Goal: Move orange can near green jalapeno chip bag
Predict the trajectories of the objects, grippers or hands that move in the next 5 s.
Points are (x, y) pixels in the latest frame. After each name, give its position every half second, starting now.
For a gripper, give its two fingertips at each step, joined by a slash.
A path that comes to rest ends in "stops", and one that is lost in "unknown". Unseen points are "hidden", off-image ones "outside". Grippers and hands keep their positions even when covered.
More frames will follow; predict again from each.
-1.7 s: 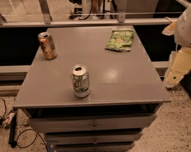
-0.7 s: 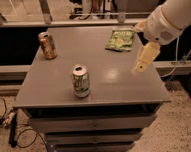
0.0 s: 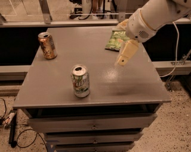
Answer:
orange can: (48, 46) (48, 46) (48, 46) (48, 46) (48, 46) (48, 46) (48, 46) (48, 46) (47, 47) (51, 46) (63, 43)
robot gripper: (117, 65)/(116, 27) (110, 59)/(110, 23) (102, 53)/(104, 19) (90, 47)/(93, 17) (78, 47)/(83, 20) (67, 49)/(73, 24) (57, 53)/(63, 29) (49, 54)/(55, 32) (43, 54)/(50, 36) (44, 52)/(50, 38) (57, 48)/(62, 35)

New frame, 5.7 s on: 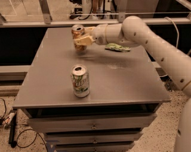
orange can: (79, 38) (110, 34) (138, 33) (139, 33) (140, 33) (139, 34) (137, 35) stops
robot gripper: (74, 42)/(79, 31) (105, 38)/(111, 28) (132, 37)/(138, 27) (133, 36)/(140, 28) (134, 36)/(141, 28) (133, 37)/(140, 29) (131, 38)/(138, 30) (130, 38)/(137, 31) (126, 43)/(138, 29) (130, 48)/(146, 31) (142, 53)/(165, 36)

